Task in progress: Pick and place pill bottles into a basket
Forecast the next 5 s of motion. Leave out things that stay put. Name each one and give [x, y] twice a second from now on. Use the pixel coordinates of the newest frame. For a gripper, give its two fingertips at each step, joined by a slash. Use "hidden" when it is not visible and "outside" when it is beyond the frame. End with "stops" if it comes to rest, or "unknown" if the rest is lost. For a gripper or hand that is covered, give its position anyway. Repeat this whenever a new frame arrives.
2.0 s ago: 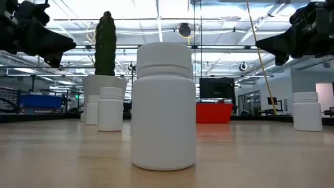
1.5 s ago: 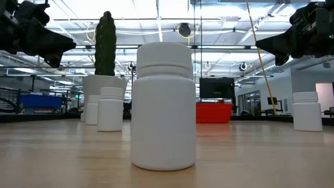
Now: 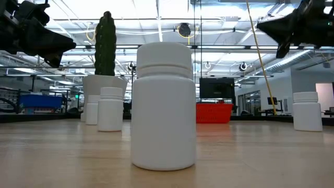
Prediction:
white pill bottle: [307, 112] [307, 112] [307, 112] [307, 112] [307, 112] [307, 112] [307, 112] [273, 90] [239, 68] [206, 48] [198, 60]
robot's right gripper: [258, 21]/[258, 21] outside outside [271, 43]/[272, 53] [301, 75]/[300, 82] [301, 87]/[301, 92] [299, 90]/[299, 93] [293, 88]/[293, 91] [241, 61]/[243, 66] [211, 37]/[214, 39] [200, 51]/[204, 53]

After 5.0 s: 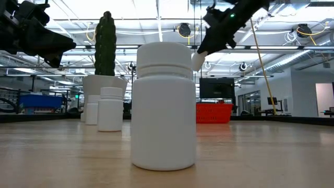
white pill bottle: [198, 60] [202, 86] [208, 97] [211, 104] [213, 108] [213, 109] stops
robot's right gripper: [200, 51]/[204, 53] [203, 76]/[207, 77] [207, 86]/[212, 87] [210, 95]/[215, 96] [212, 96]/[216, 97] [211, 96]/[217, 97] [212, 99]/[218, 99] [212, 102]/[219, 103] [206, 79]/[213, 82] [178, 41]/[179, 51] [166, 18]/[161, 34]

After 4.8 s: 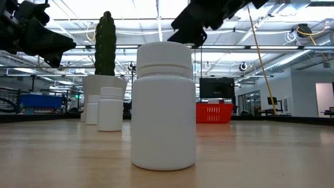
white pill bottle: [163, 108] [163, 108] [163, 108] [163, 108] [164, 108] [166, 108] [166, 107] [164, 67] [180, 51] [199, 60] [211, 82]
robot's right gripper: [172, 23]/[170, 38] outside/[150, 22] outside/[143, 29] [164, 9]/[145, 49] [158, 40]/[141, 69] [166, 35]/[150, 60] [166, 40]/[153, 60] [162, 21]/[153, 39] [180, 13]/[179, 18] [201, 50]/[204, 52] [209, 71]/[212, 72]

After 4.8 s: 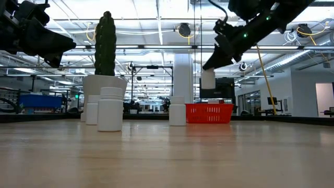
white pill bottle: [208, 78] [214, 89] [220, 100] [220, 104] [216, 109] stops
robot's right gripper: [206, 65]/[209, 66] [214, 79]/[217, 80] [217, 85]/[220, 86] [214, 89]/[218, 90] [212, 94]/[216, 95] [212, 94]/[216, 95] [212, 94]/[216, 95] [212, 94]/[217, 95] [204, 71]/[208, 74] [200, 47]/[200, 54] [212, 20]/[207, 31]

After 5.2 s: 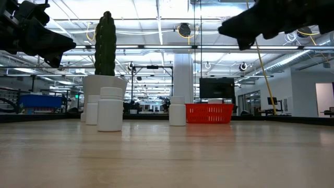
robot's left gripper: [75, 45]/[72, 42] [75, 45]/[72, 42] [75, 45]/[72, 42] [75, 45]/[72, 42] [76, 39]/[73, 37] outside [99, 16]/[98, 15] [151, 29]/[151, 29] [168, 59]/[169, 56] [171, 80]/[177, 75] [174, 96]/[182, 93]
robot's right gripper: [221, 24]/[220, 26] [244, 27]/[244, 27] [255, 42]/[255, 42] [256, 45]/[256, 45] stops

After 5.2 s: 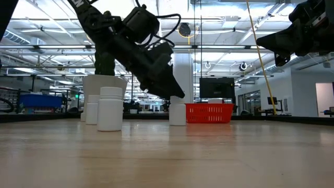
white pill bottle: [177, 111] [177, 111] [180, 109] [186, 101] [190, 86] [194, 80] [196, 87] [199, 94] [200, 98] [201, 100] [201, 101]
robot's left gripper: [176, 99]/[184, 97] [178, 101]/[183, 99] [181, 98]/[185, 96] [187, 90]/[190, 87] [196, 69]/[200, 67] [190, 73]/[195, 70] [200, 84]/[205, 82] [199, 90]/[204, 89] [199, 90]/[205, 88] [198, 93]/[205, 91] [201, 95]/[207, 92]

